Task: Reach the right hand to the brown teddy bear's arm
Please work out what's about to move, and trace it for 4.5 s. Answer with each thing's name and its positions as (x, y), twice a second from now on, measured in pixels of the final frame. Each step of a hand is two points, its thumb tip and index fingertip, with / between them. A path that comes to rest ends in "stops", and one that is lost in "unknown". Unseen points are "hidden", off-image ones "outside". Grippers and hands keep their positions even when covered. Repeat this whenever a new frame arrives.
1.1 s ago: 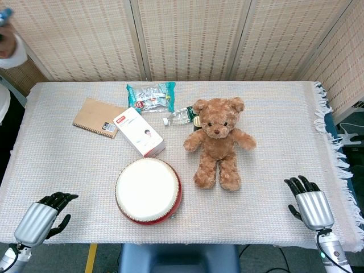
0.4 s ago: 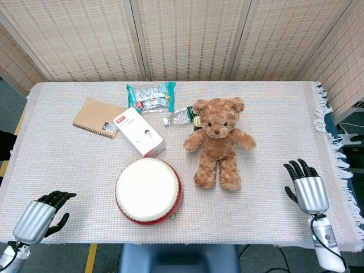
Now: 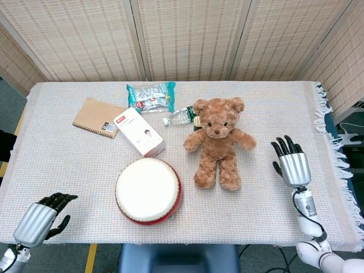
right robot hand: (274, 162)/(271, 142) (251, 154)/(249, 137) (246, 150)/(243, 135) (247, 149)/(244, 134) (250, 148)/(247, 133) (251, 148)/(249, 133) (252, 147)/(250, 132) (254, 145)/(253, 130) (256, 144)/(256, 130) (268, 168)/(266, 143)

